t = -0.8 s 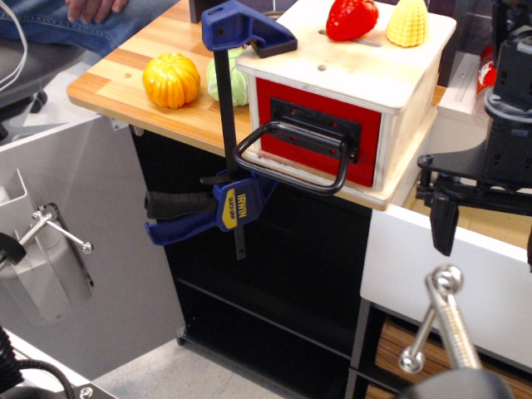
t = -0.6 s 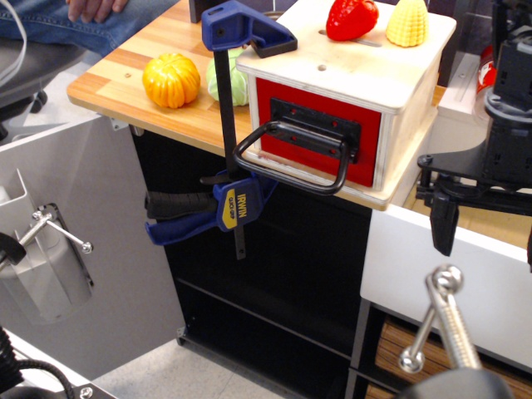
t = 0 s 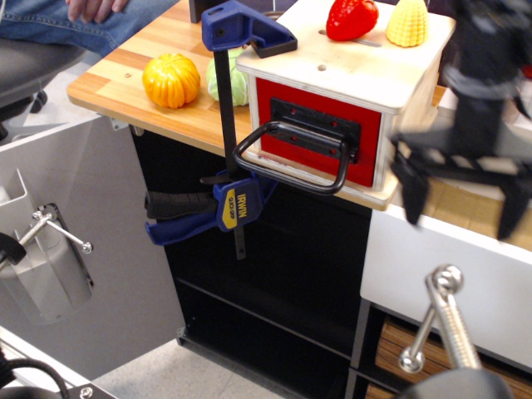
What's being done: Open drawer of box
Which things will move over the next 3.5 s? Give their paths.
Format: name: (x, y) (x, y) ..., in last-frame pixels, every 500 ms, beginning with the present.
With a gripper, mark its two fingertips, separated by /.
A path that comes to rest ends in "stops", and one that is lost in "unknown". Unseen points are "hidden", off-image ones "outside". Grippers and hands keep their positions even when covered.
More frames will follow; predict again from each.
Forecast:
red-fronted wooden drawer with black handle: (344, 98) (344, 98) (344, 98) (344, 98) (340, 102) (333, 111) (305, 141) (290, 158)
black robot gripper: (413, 224)/(503, 239) (349, 172)/(422, 188) (298, 143)/(358, 162) (269, 146)/(321, 171) (254, 168)/(308, 193) (240, 196)/(298, 221) (201, 228)/(260, 258) (179, 247)/(239, 278)

